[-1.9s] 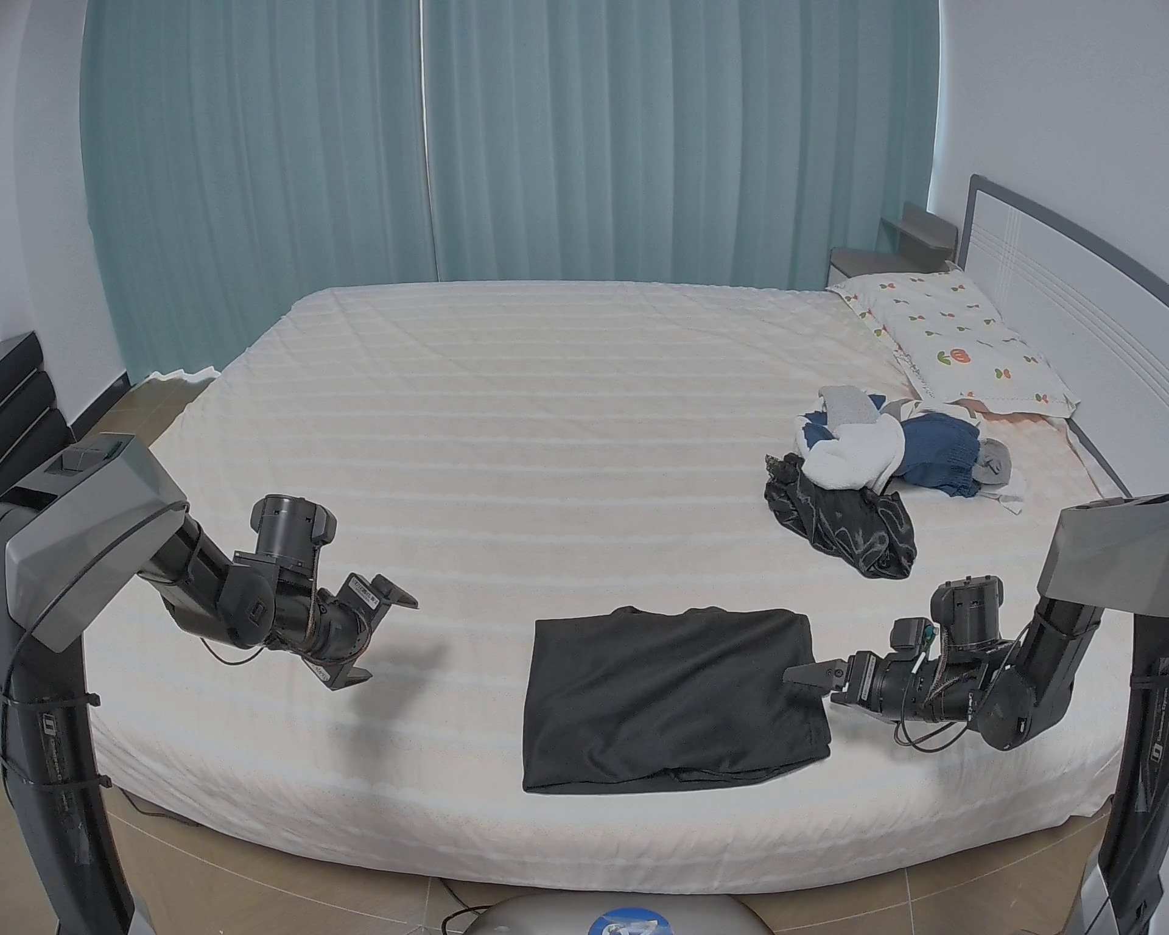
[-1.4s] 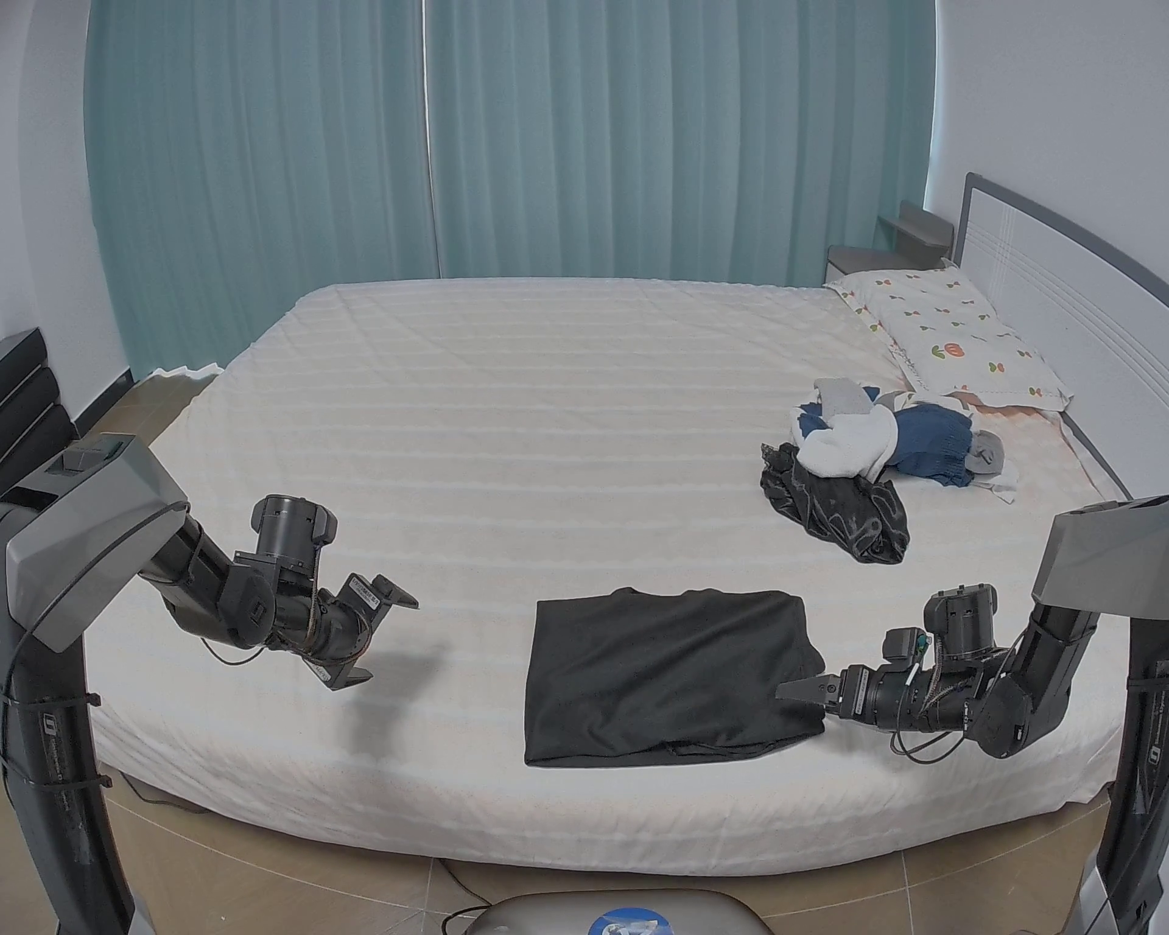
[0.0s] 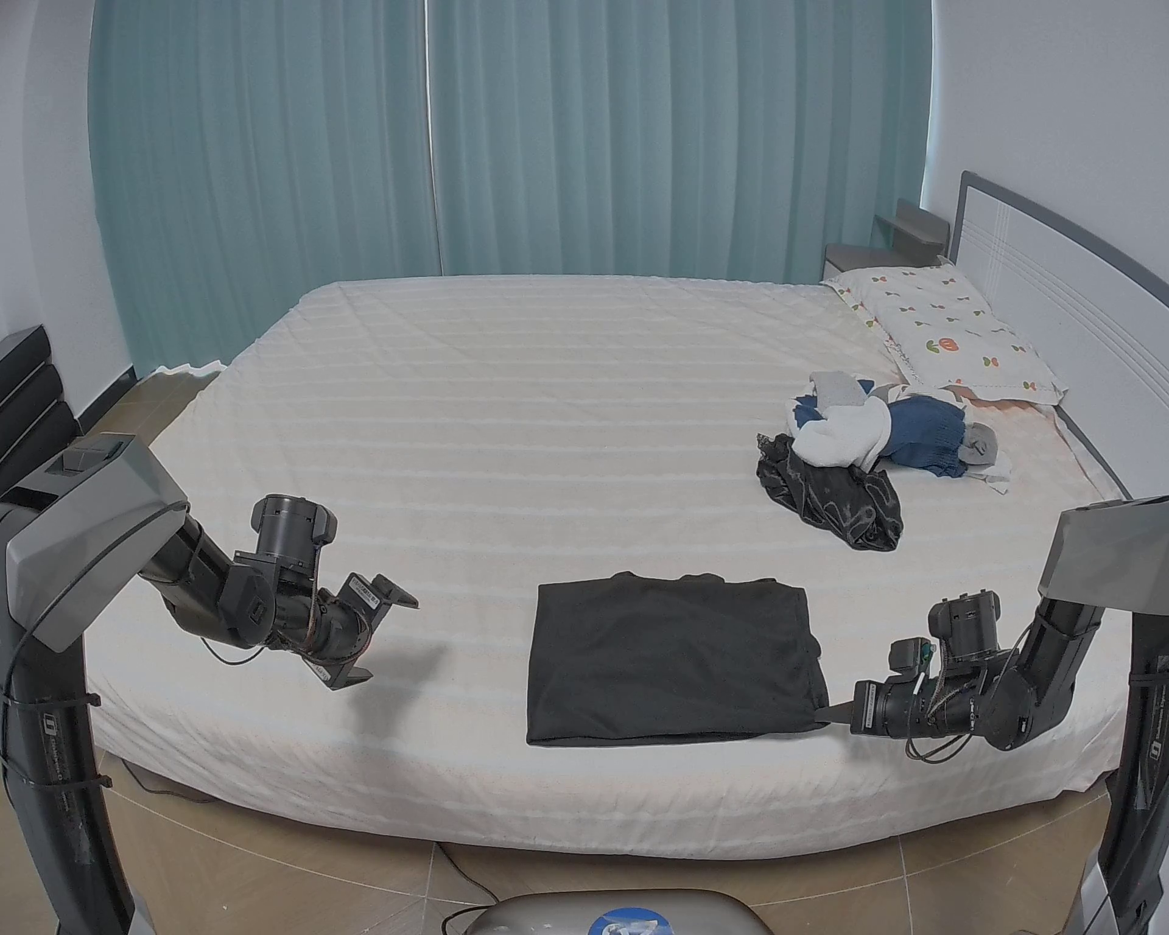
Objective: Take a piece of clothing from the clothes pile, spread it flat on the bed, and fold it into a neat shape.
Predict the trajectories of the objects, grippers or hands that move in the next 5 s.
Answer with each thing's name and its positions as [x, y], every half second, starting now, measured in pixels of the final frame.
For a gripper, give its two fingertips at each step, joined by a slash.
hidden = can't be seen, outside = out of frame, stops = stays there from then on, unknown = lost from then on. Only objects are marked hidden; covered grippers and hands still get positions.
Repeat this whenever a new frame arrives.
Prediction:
black folded shirt: [674, 661] [675, 661] [677, 675] [680, 698] [682, 701] [682, 701] [683, 701] [683, 701] [683, 701] [679, 689] [671, 669]
robot's right gripper: [820, 708]/[822, 708] [820, 704]/[834, 706] [805, 617]/[847, 650] [789, 586]/[827, 628] [801, 606]/[805, 610] [813, 604]/[815, 607] [817, 604]/[819, 606] [820, 605]/[822, 608] [805, 583]/[838, 626] [817, 570]/[851, 617] [817, 568]/[852, 615]

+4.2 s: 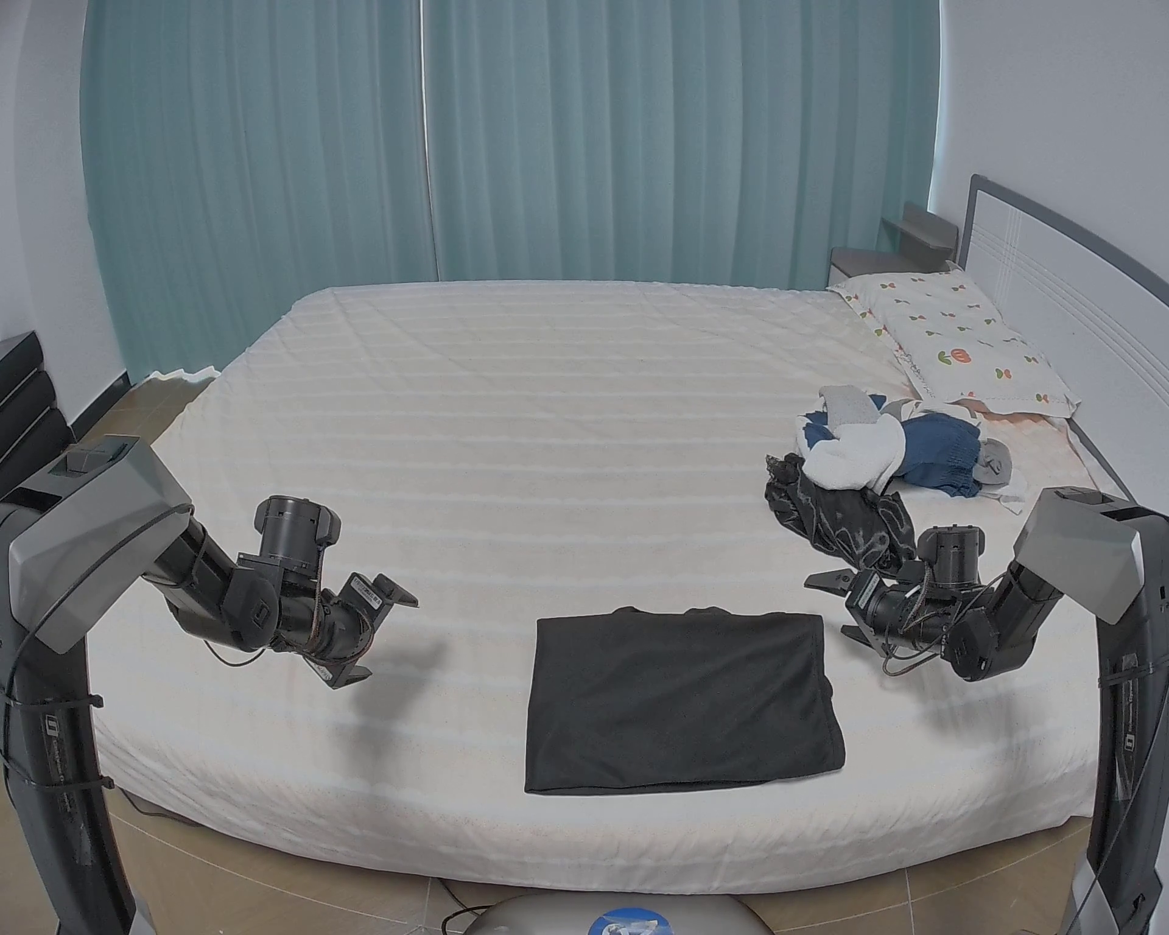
black folded shirt: [683, 701] [676, 681] [669, 661] [597, 663] [584, 670] stops
robot's left gripper: [372, 669]/[416, 603] [372, 669]/[416, 603] [375, 658]/[419, 591] [380, 651]/[425, 585] [395, 649]/[457, 610] [431, 662]/[492, 627] [441, 669]/[501, 634] [467, 652]/[471, 650] [459, 647]/[462, 645] [454, 646]/[458, 643] [448, 643]/[451, 641]
robot's right gripper: [813, 575]/[847, 621] [817, 570]/[852, 616] [815, 567]/[848, 616] [824, 551]/[849, 607] [824, 545]/[846, 602] [823, 548]/[844, 605] stops

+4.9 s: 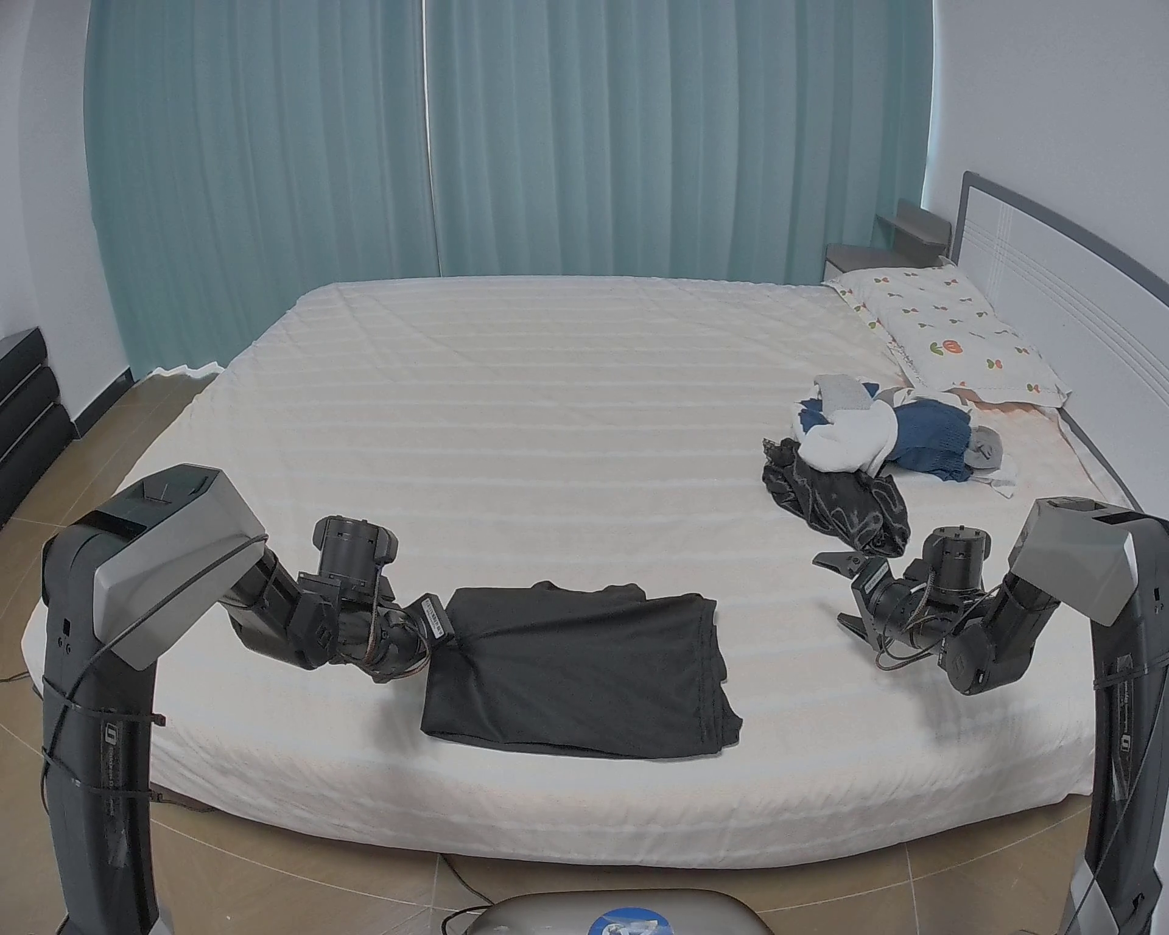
robot's left gripper: [448, 643]/[452, 641] [446, 647]/[449, 645] [442, 655]/[446, 652] [442, 656]/[446, 654] [419, 645]/[478, 604] [438, 624]/[491, 575] [457, 606]/[461, 603] [441, 602]/[445, 599] [415, 623]/[464, 571] [408, 619]/[454, 563] [407, 618]/[453, 562]
robot's right gripper: [820, 554]/[842, 609] [820, 554]/[842, 609] [820, 554]/[842, 609] [820, 554]/[842, 609] [819, 554]/[842, 610] [815, 560]/[840, 614] [814, 562]/[839, 616] [812, 562]/[838, 615] [731, 604]/[768, 651] [665, 714]/[717, 736] [650, 732]/[705, 749]

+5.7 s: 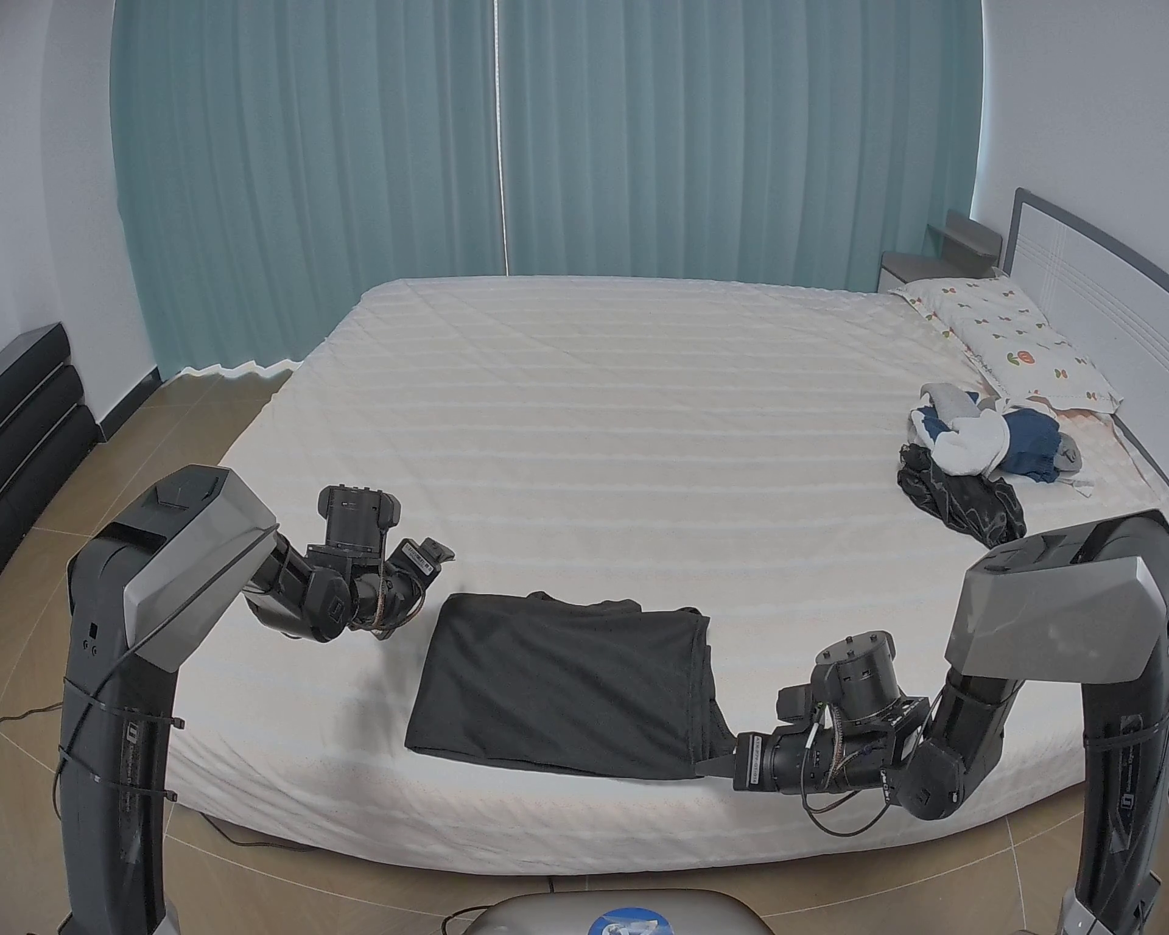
black folded shirt: [568, 687] [568, 687] [568, 687] [568, 690] [569, 707] stops
robot's right gripper: [698, 761]/[701, 761] [691, 743]/[729, 748] [689, 625]/[740, 658] [685, 585]/[727, 627] [679, 586]/[720, 626] [674, 601]/[717, 641] [696, 623]/[699, 625] [714, 613]/[716, 615] [720, 612]/[722, 614] [722, 614]/[725, 616] [716, 585]/[758, 627]

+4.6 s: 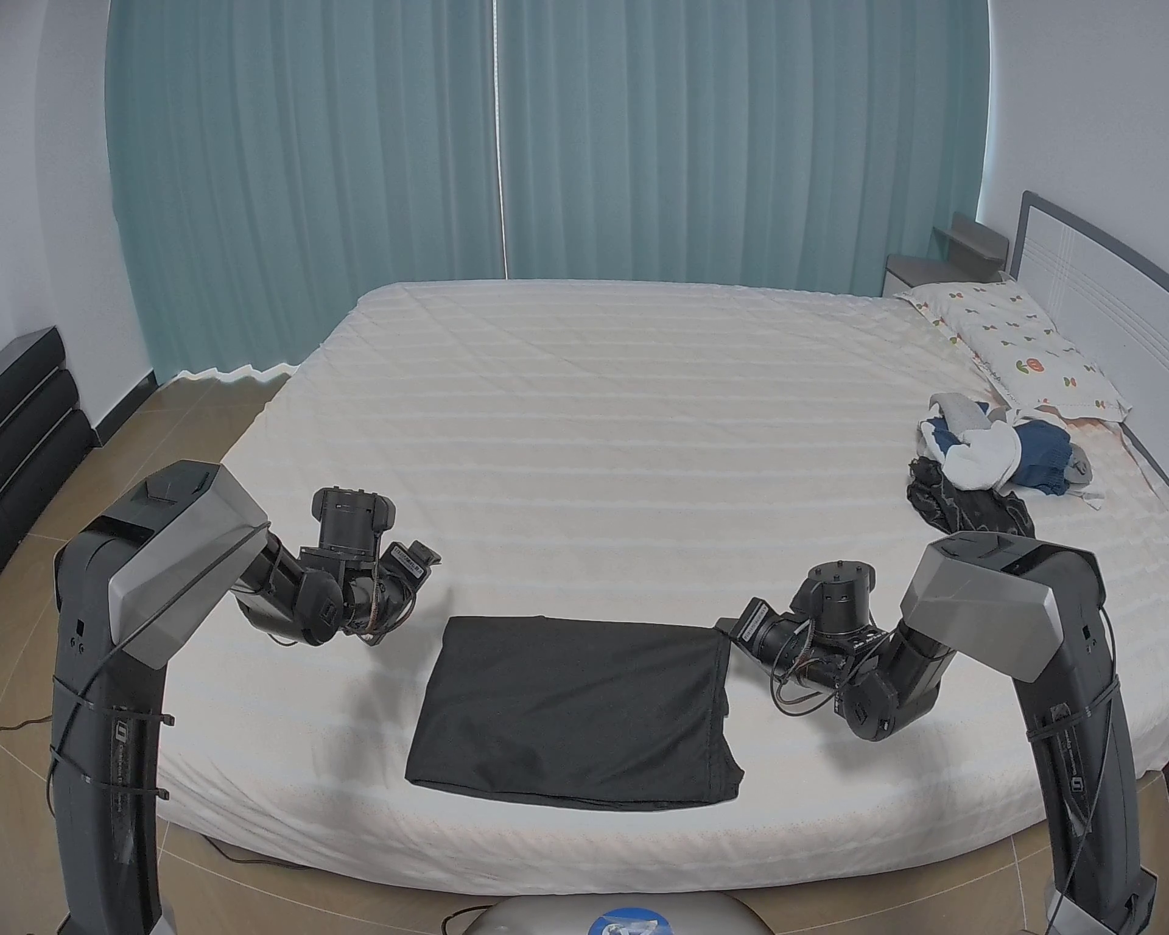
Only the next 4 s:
robot's left gripper: [394, 619]/[438, 560] [392, 623]/[436, 563] [345, 552]/[392, 482] [203, 500]/[256, 418] [46, 526]/[99, 462] outside/[7, 573] outside [10, 763]/[86, 784] [57, 782]/[141, 827]
robot's right gripper: [722, 615]/[725, 618] [725, 575]/[768, 619] [794, 514]/[838, 563] [904, 466]/[952, 516] [1050, 583]/[1097, 588] [1087, 776]/[1146, 737] [1129, 762]/outside [1091, 795]/[1154, 752] [1095, 791]/[1157, 747]

